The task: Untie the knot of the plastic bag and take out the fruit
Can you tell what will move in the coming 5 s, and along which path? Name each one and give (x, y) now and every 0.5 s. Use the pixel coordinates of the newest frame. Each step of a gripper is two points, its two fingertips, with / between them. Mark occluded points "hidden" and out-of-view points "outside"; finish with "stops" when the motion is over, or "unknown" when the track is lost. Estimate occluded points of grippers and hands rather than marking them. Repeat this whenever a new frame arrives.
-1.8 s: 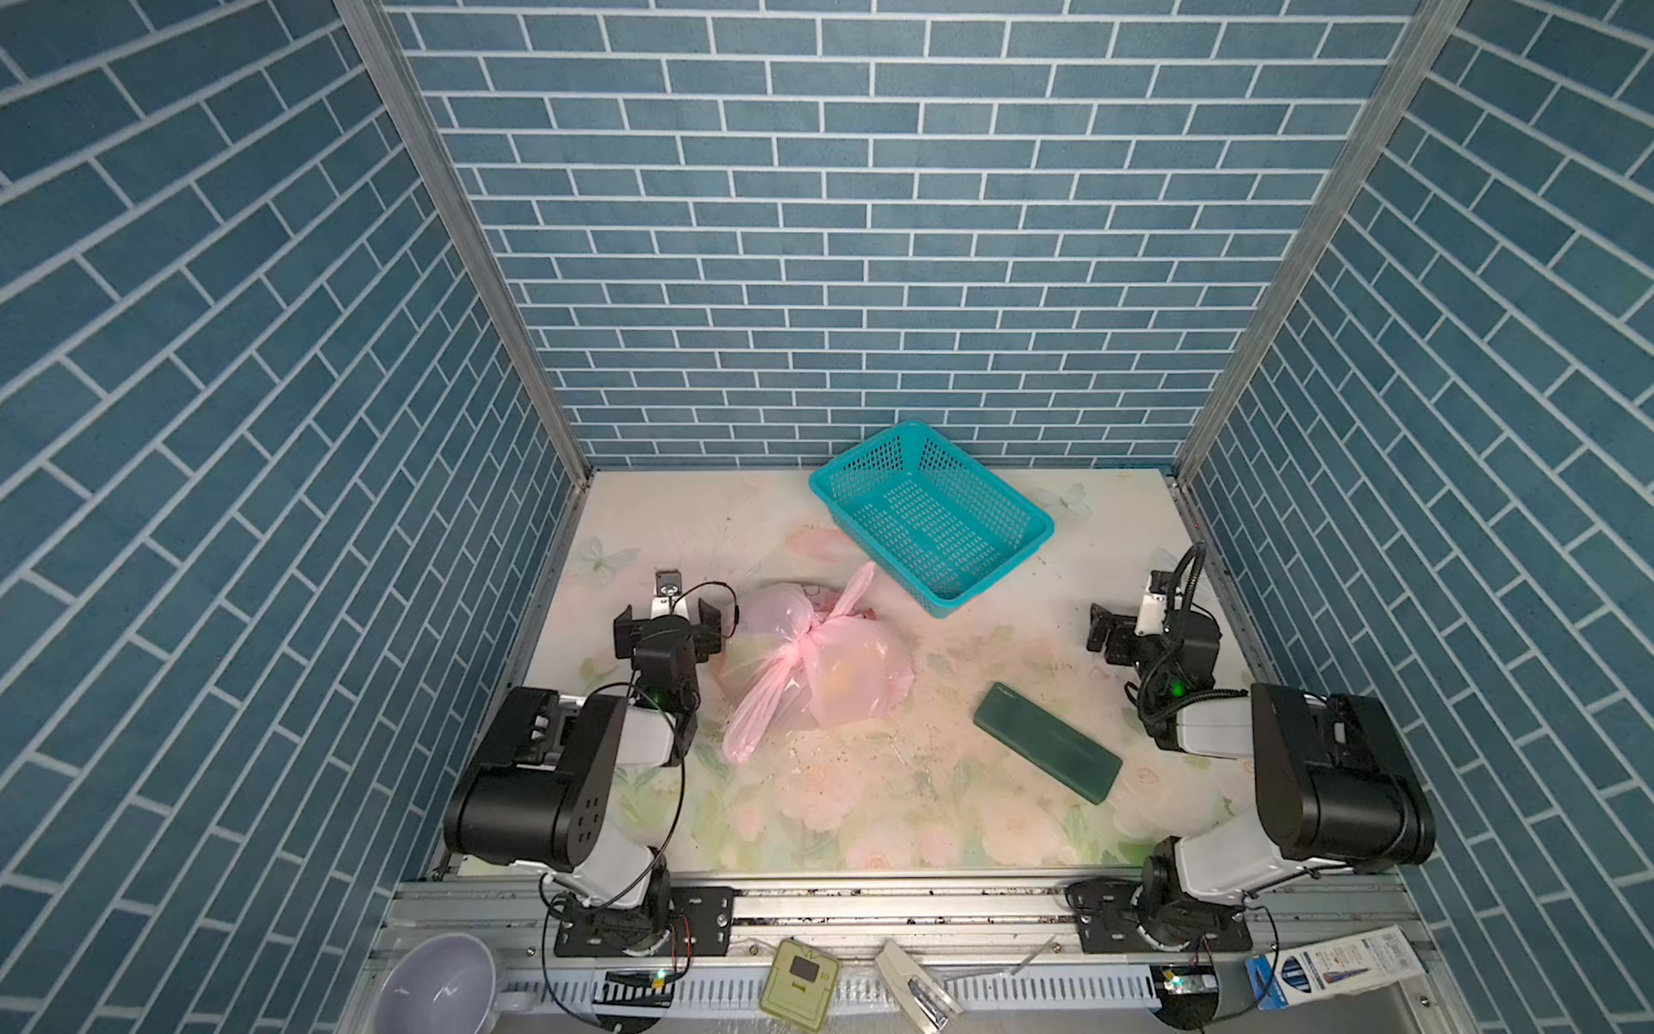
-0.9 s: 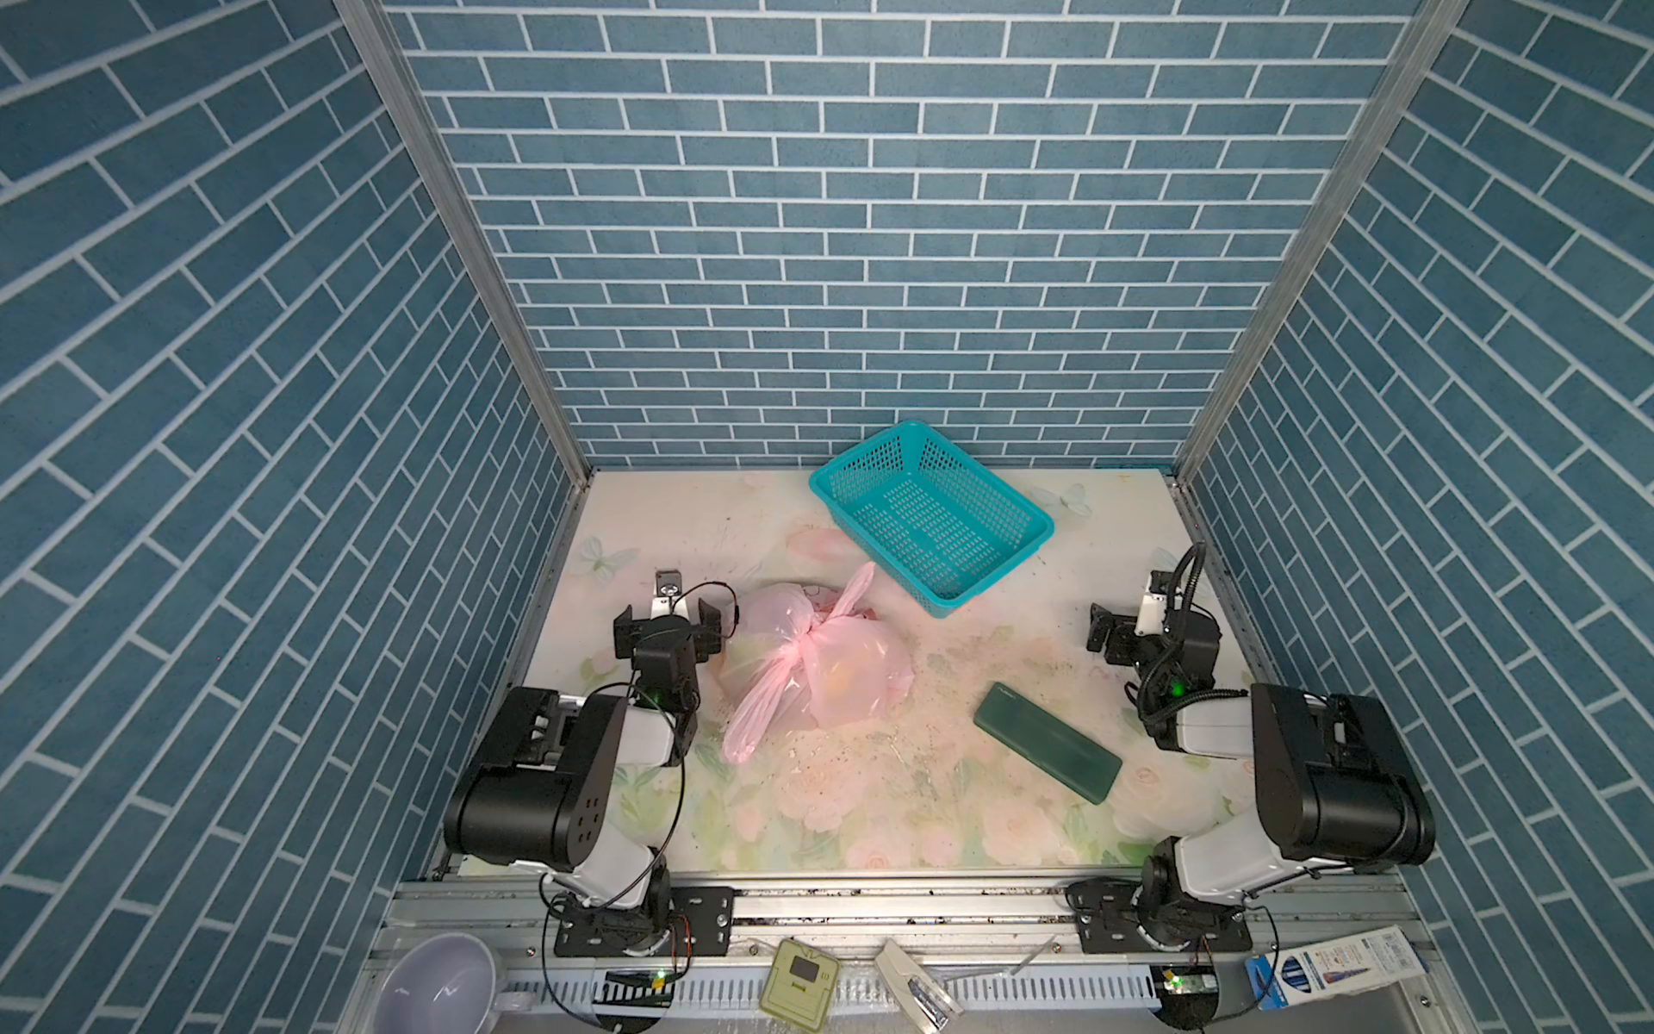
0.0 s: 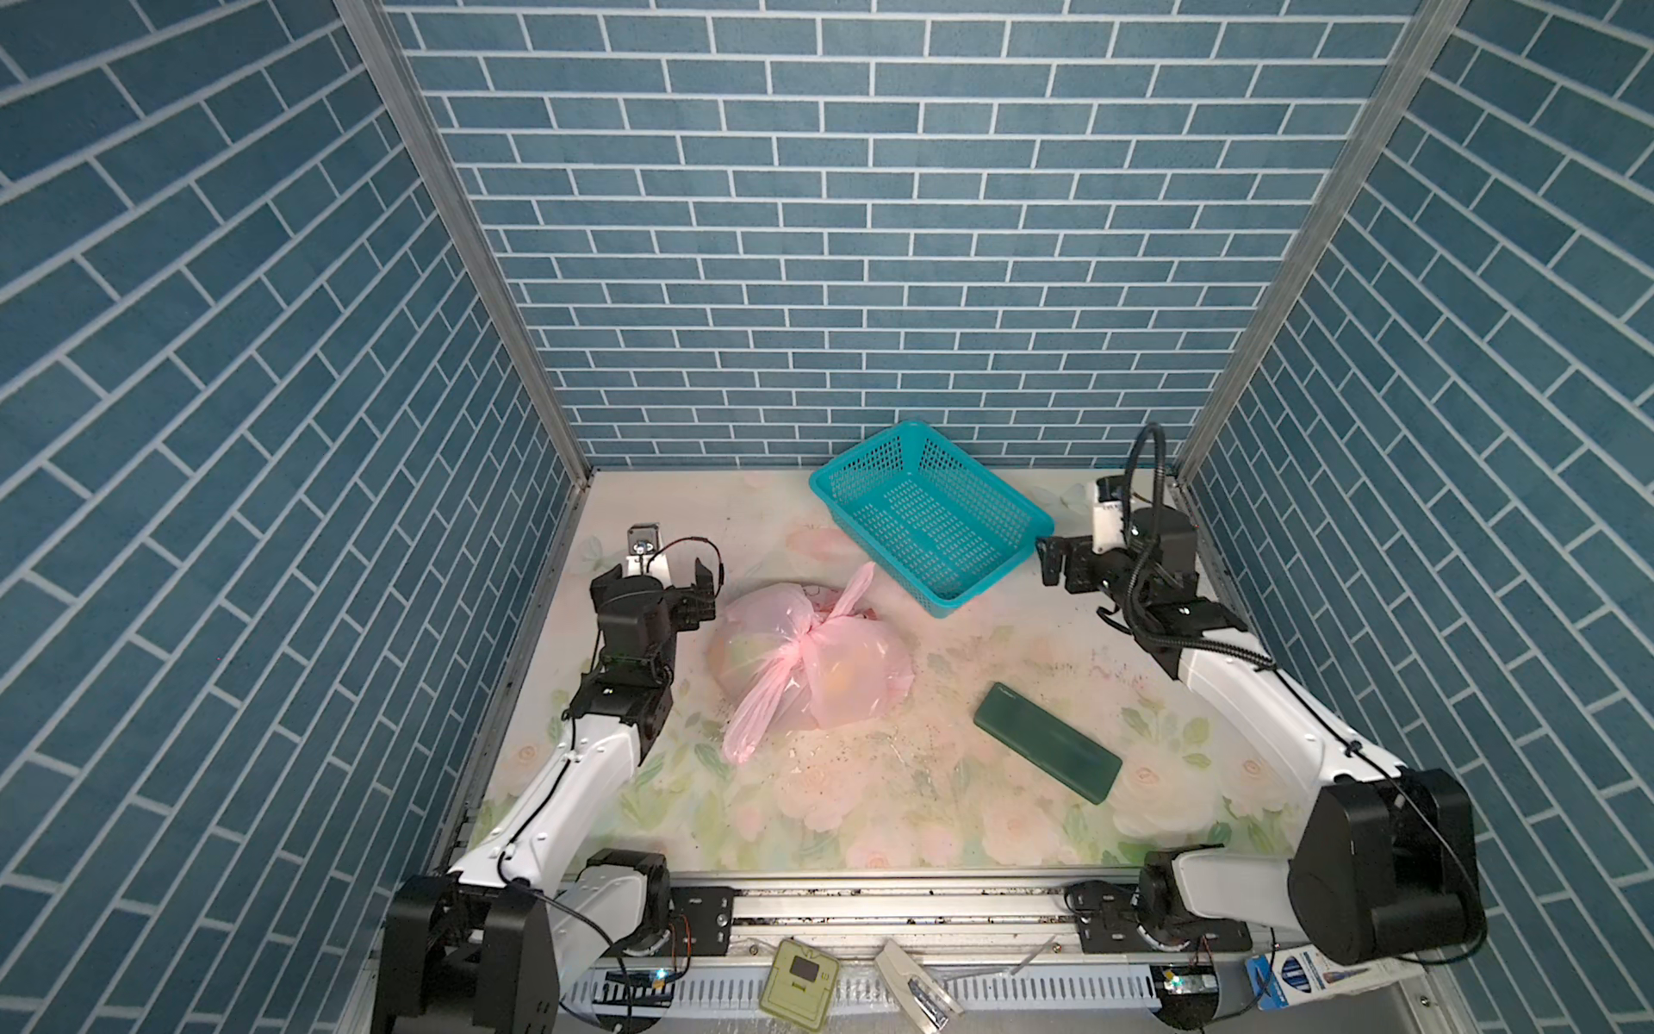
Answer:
teal plastic basket: (930, 514) (930, 514) (933, 514) (1000, 518) (1080, 522) (1119, 526) (1137, 527) stops
pink plastic bag: (814, 659) (814, 659) (814, 659) (814, 659) (814, 659) (814, 659) (814, 659) (817, 662) (833, 659) (866, 644) (891, 631)
left gripper: (615, 571)/(706, 564) (713, 576)/(731, 597) (726, 576)/(742, 602) (731, 575)/(745, 602) (737, 571)/(749, 602) (737, 571)/(749, 602) (766, 591)/(770, 622) (812, 623)/(806, 652) (844, 632)/(837, 660) (871, 613)/(867, 641) (906, 594)/(904, 621)
right gripper: (1042, 543)/(1044, 579) (902, 566)/(917, 595) (905, 569)/(915, 589) (946, 562)/(954, 583) (1000, 551)/(1005, 574) (1030, 547)/(1035, 570) (1043, 541)/(1048, 569) (1025, 540)/(1031, 573) (1007, 546)/(1015, 580) (1013, 555)/(1021, 590) (1009, 558)/(1018, 595)

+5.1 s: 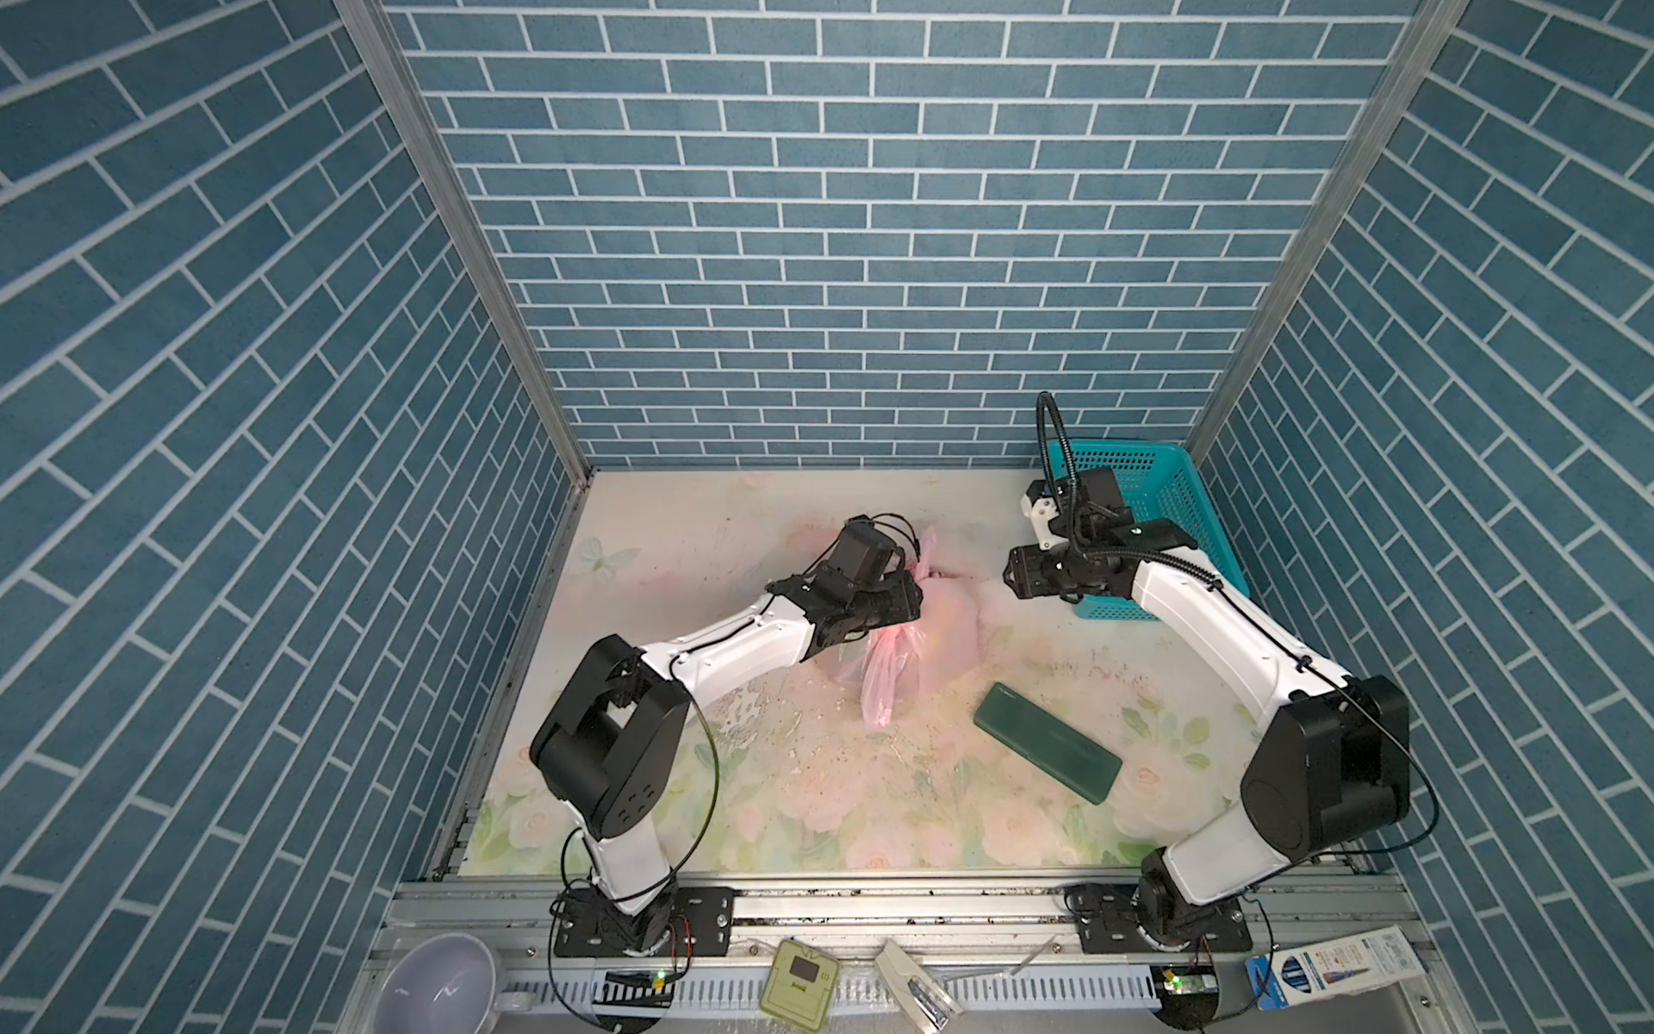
left gripper: (917, 589)/(915, 615) (902, 607)/(895, 629) (899, 615)/(891, 635) (893, 611)/(885, 632) (885, 610)/(877, 631) (825, 618)/(823, 631) (799, 615)/(799, 627) (804, 595)/(804, 605) stops
right gripper: (1005, 558)/(1016, 595) (967, 576)/(985, 606) (938, 588)/(960, 616) (910, 604)/(933, 628) (911, 605)/(923, 624) (971, 611)/(976, 625) (977, 609)/(990, 631) (944, 573)/(970, 603) (918, 592)/(951, 611) (926, 592)/(960, 615) (928, 605)/(961, 624)

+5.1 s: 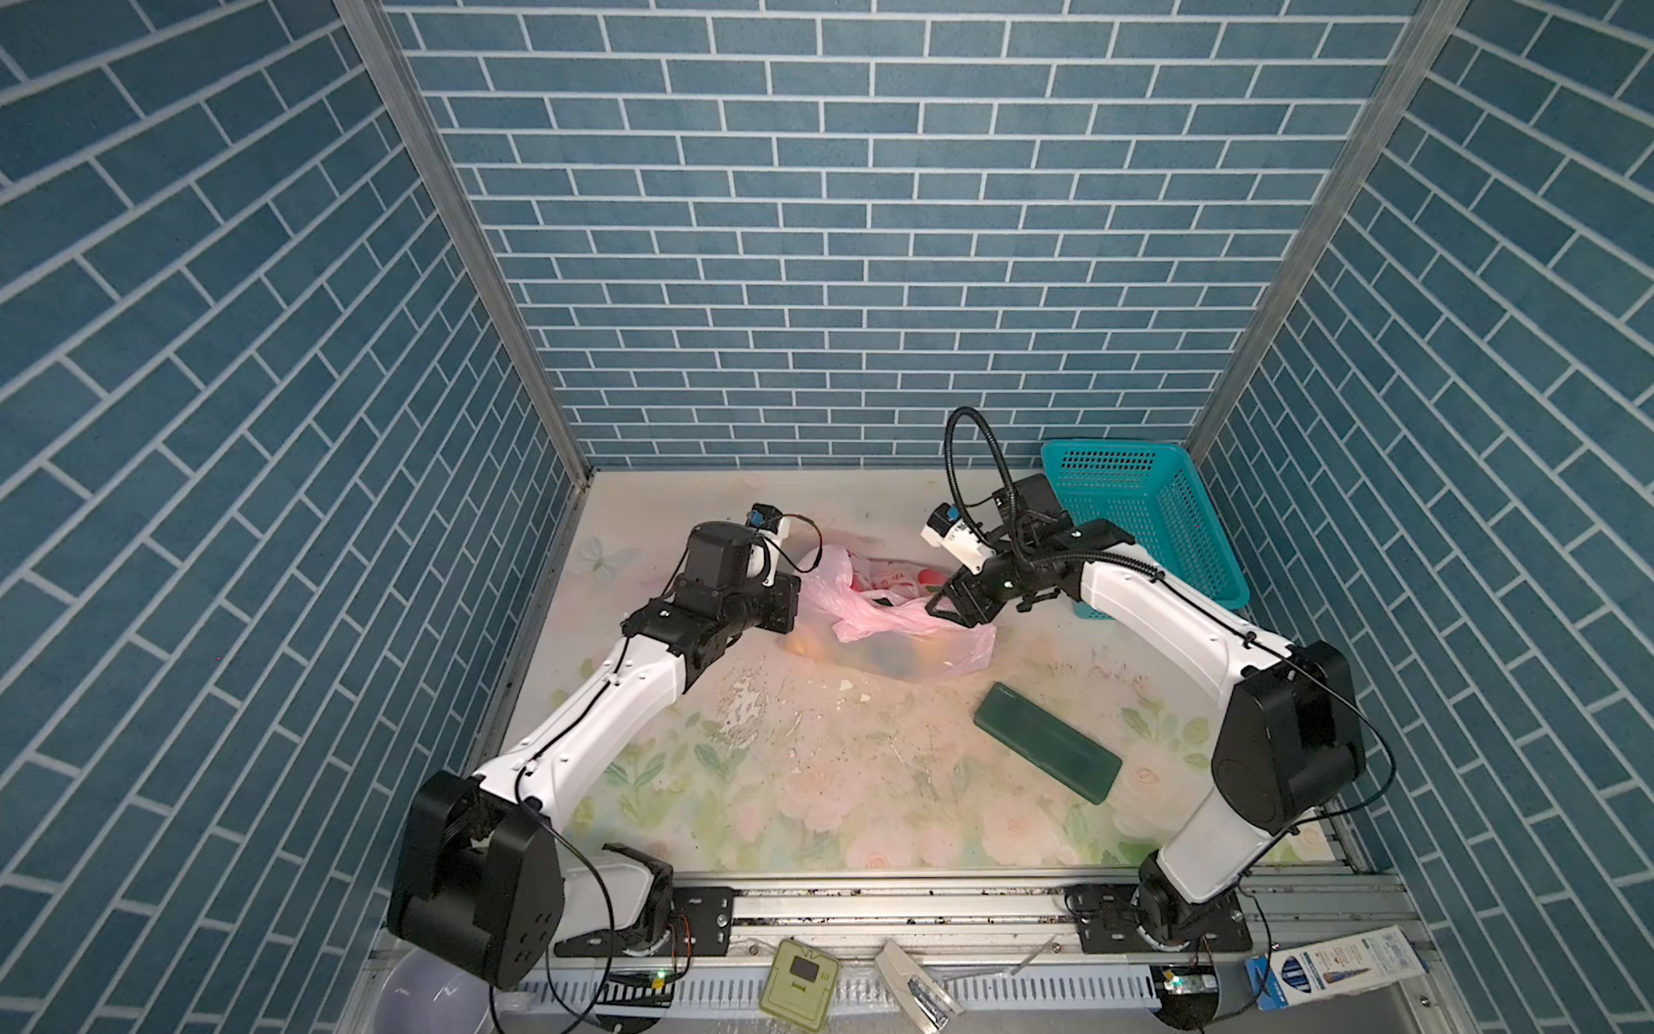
left gripper: (799, 600)/(799, 610) (797, 600)/(797, 610) (794, 601)/(794, 612) (788, 607)/(788, 618) (863, 605)/(858, 620) (905, 638)/(894, 651) (821, 640)/(813, 648) (802, 622)/(795, 633) (825, 599)/(818, 609) (848, 563)/(843, 573) (850, 551)/(845, 563)
right gripper: (928, 607)/(961, 626) (926, 615)/(961, 635) (942, 616)/(969, 635) (1000, 589)/(1008, 600) (995, 574)/(1003, 584) (998, 571)/(1005, 582) (1000, 569)/(1008, 579) (1000, 569)/(1008, 579) (977, 562)/(996, 581) (923, 553)/(963, 587) (894, 563)/(927, 590)

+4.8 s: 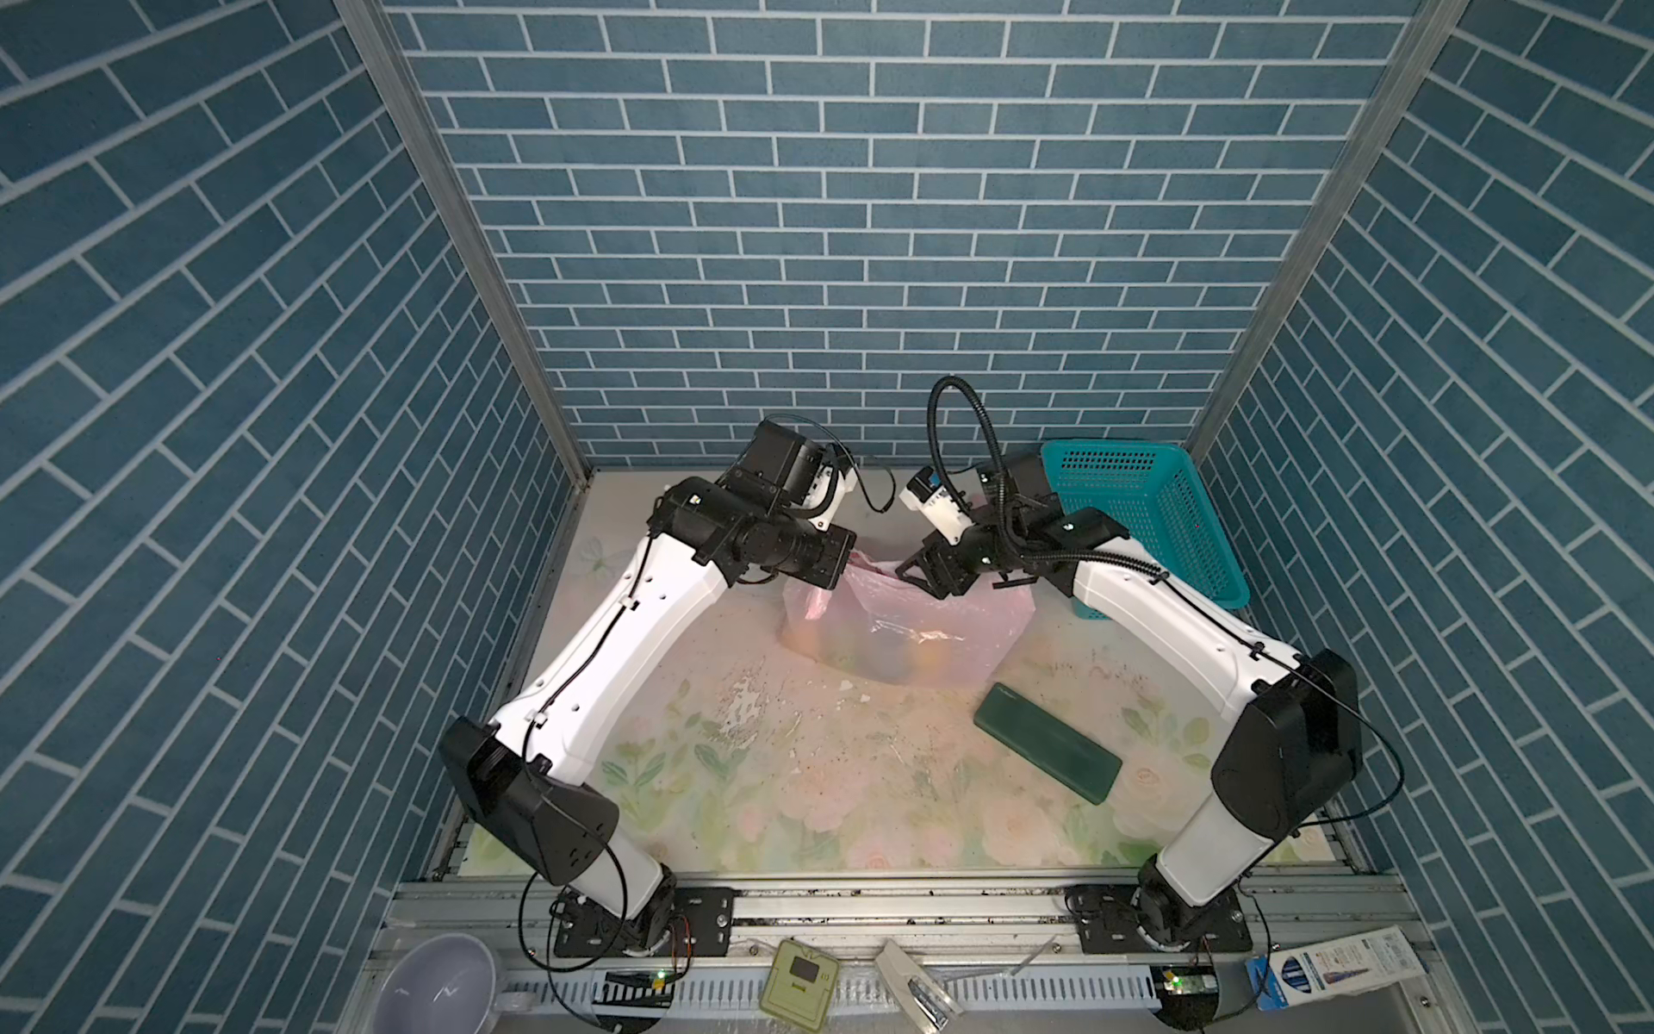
pink plastic bag: (905, 618) (902, 610) (899, 610) (899, 612) (899, 612) (895, 607) (891, 602) (884, 601) (876, 596) (875, 604) (886, 614)
orange fruit: hidden (897, 585) (894, 592) (894, 592) (894, 592) (894, 588) (894, 584) (888, 584) (876, 581) (864, 592) (873, 609)
left gripper: (848, 553)/(843, 564) (857, 546)/(852, 561) (880, 526)/(870, 562) (906, 547)/(894, 580) (915, 569)/(904, 600) (873, 578)/(866, 598) (838, 585)/(833, 596) (831, 560)/(826, 570) (811, 547)/(805, 557) (815, 572)/(809, 583) (818, 581)/(813, 592)
right gripper: (897, 571)/(933, 597) (890, 546)/(918, 574) (907, 522)/(920, 540) (909, 521)/(922, 539) (909, 519)/(923, 538) (901, 515)/(921, 539) (894, 512)/(920, 540) (885, 512)/(918, 540) (878, 505)/(916, 533) (882, 506)/(924, 533) (870, 576)/(913, 595)

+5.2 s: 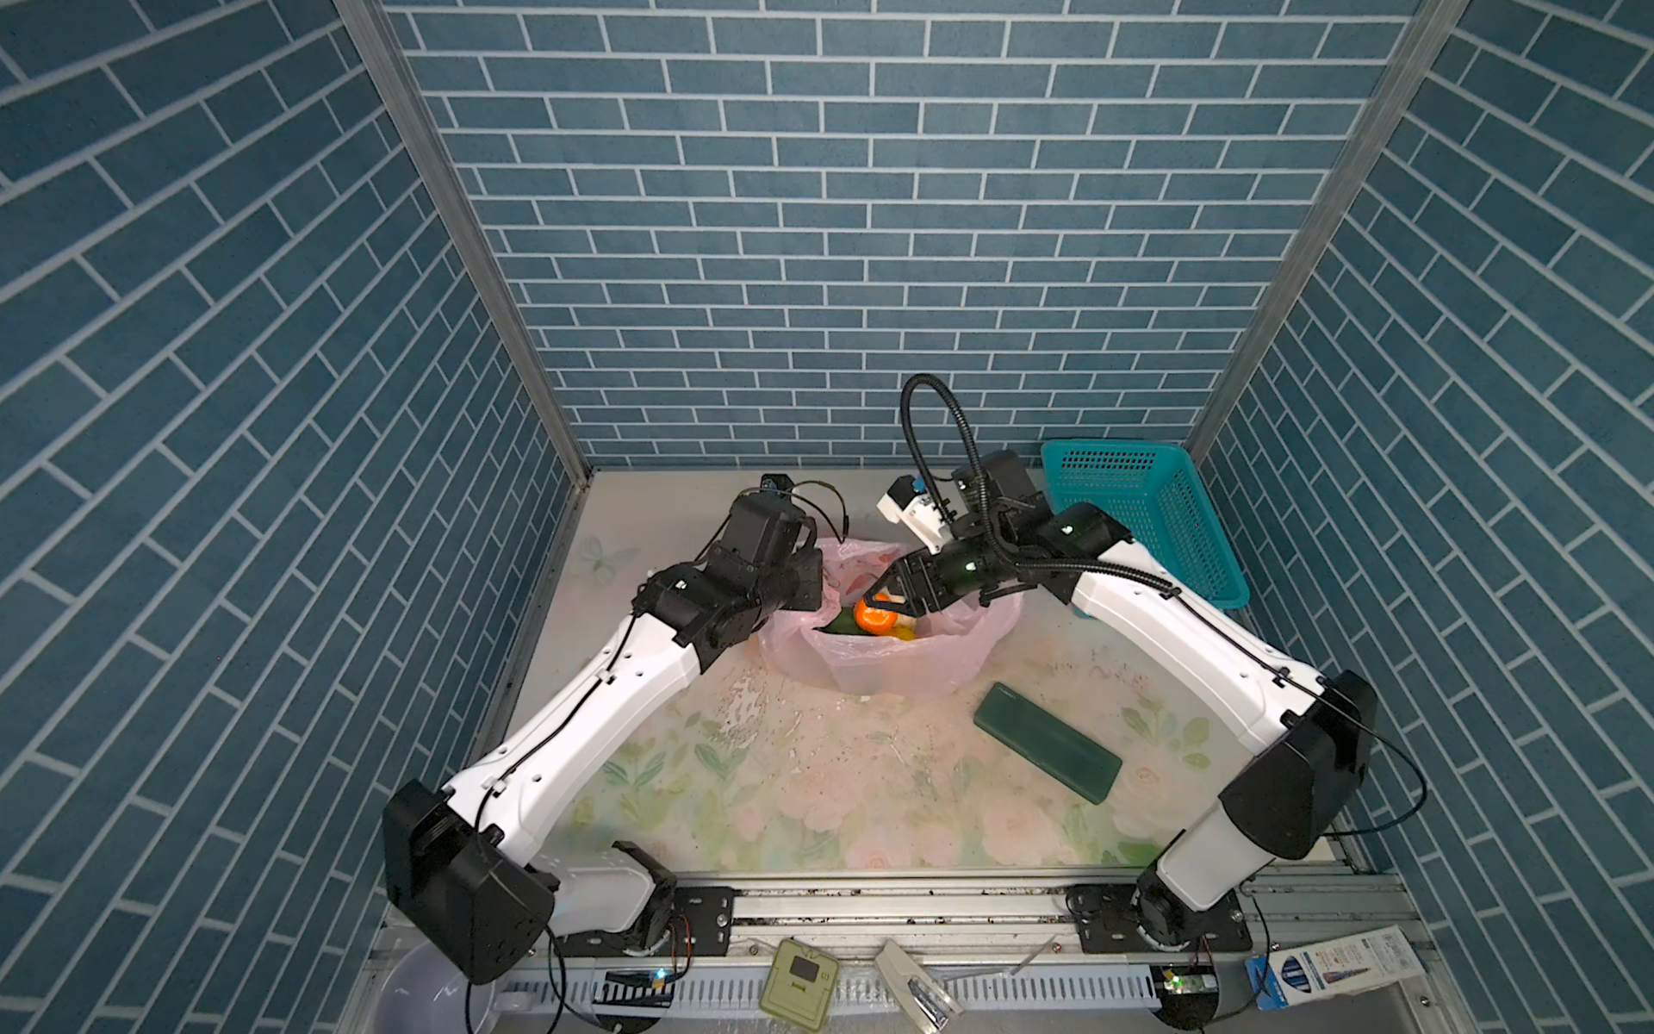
pink plastic bag: (889, 618) (881, 618) (879, 607) (881, 607) (894, 623) (889, 639) (906, 620) (934, 598) (942, 599) (946, 617) (944, 634)
orange fruit: (876, 615) (876, 613) (871, 600) (868, 597) (871, 605) (875, 613) (886, 609) (902, 602) hidden (954, 605) (946, 611)
yellow fruit: (902, 638) (897, 638) (892, 638) hidden (894, 641) (895, 652) (913, 636) (938, 620) hidden hidden hidden
round green fruit: (861, 646) (861, 646) (855, 646) (861, 651) (876, 664) (870, 670) (879, 655) (899, 633) hidden hidden (933, 662)
left gripper: (819, 584)/(814, 595) (830, 613)/(824, 623) (832, 607)/(824, 615) (840, 600)/(832, 607) (832, 600)/(824, 607) (830, 615)/(822, 623) (829, 631)/(821, 638) (848, 625)/(841, 633) (870, 611)/(862, 618) (879, 617)/(871, 625) (874, 641)/(866, 649)
right gripper: (866, 600)/(910, 615) (886, 551)/(897, 579) (892, 543)/(905, 574) (868, 613)/(892, 636) (879, 703)/(905, 737) (869, 666)/(893, 692) (901, 585)/(911, 616) (949, 592)/(958, 623) (923, 644)/(942, 675) (905, 689)/(929, 720) (904, 676)/(921, 709)

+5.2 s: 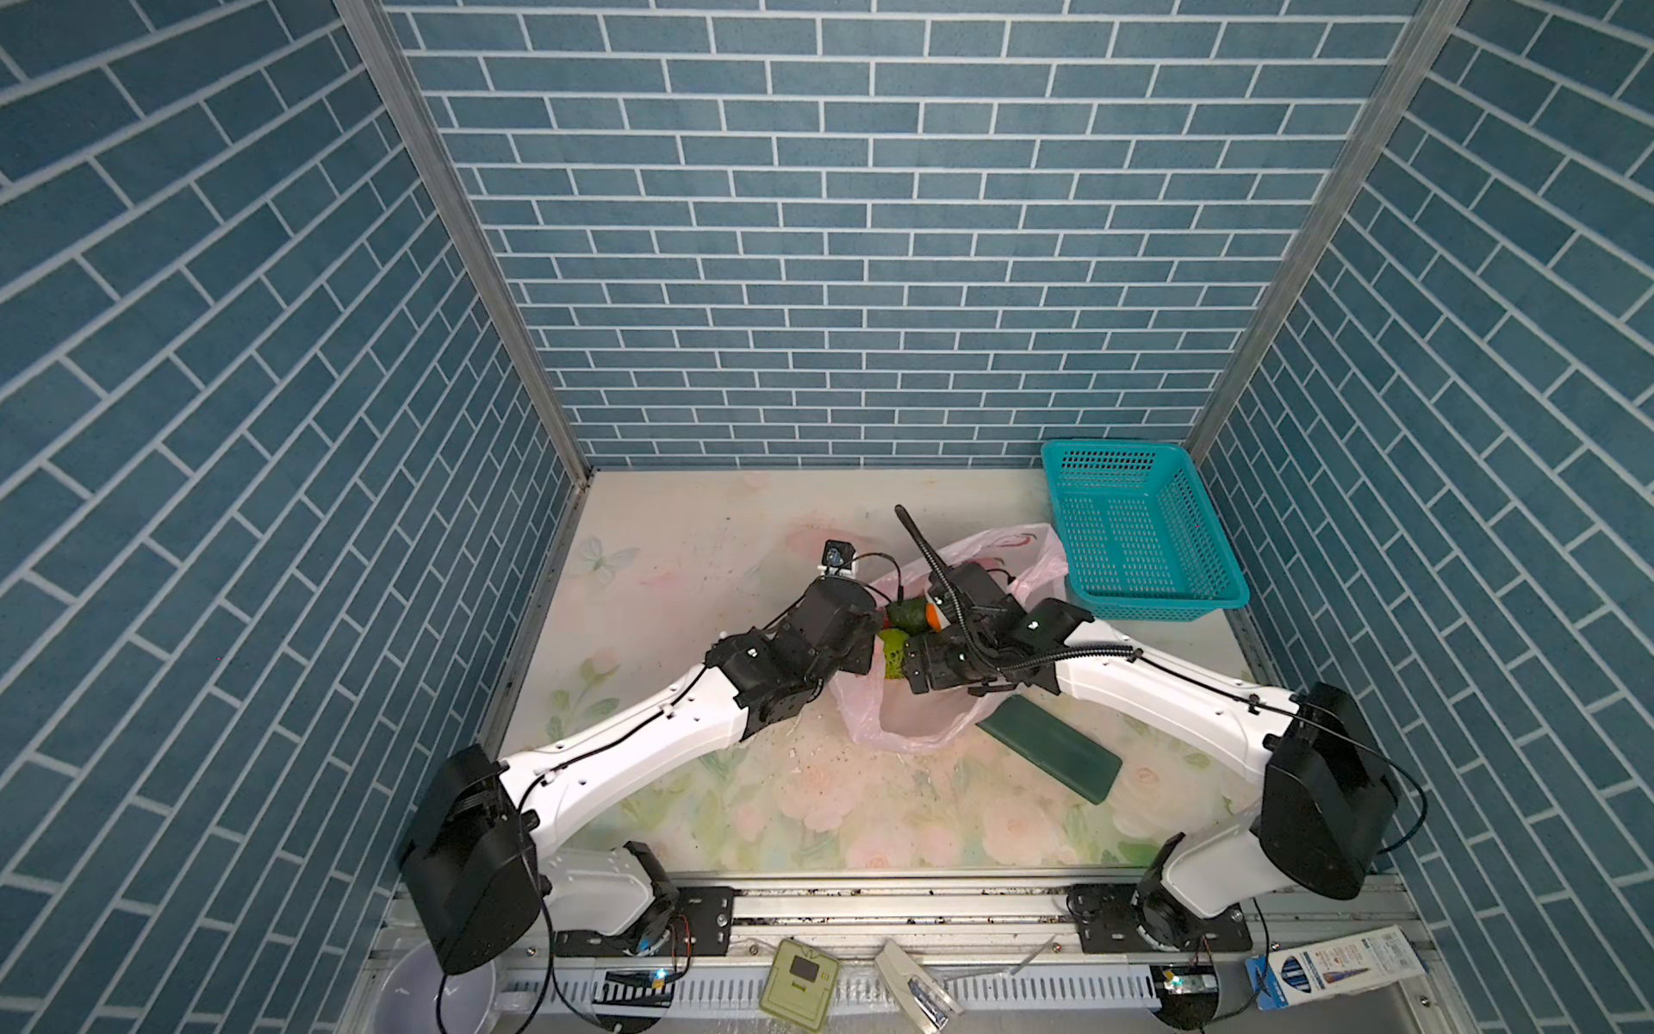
orange fruit: (941, 615) (943, 616) (947, 620) (953, 623) (950, 623) (947, 621) (946, 619) (943, 628) (938, 644) (1020, 565) (1101, 486)
left gripper: (871, 651)/(863, 659) (874, 648)/(866, 656) (890, 631)/(882, 639) stops
right gripper: (907, 657)/(917, 690) (945, 663)/(947, 698) (931, 628)/(933, 665) (934, 606)/(937, 641) (929, 601)/(934, 636) (929, 603)/(935, 635) (933, 603)/(939, 636) (934, 611)/(940, 647) (930, 626)/(938, 664) (1014, 544)/(1016, 587) (1098, 463)/(1093, 509)

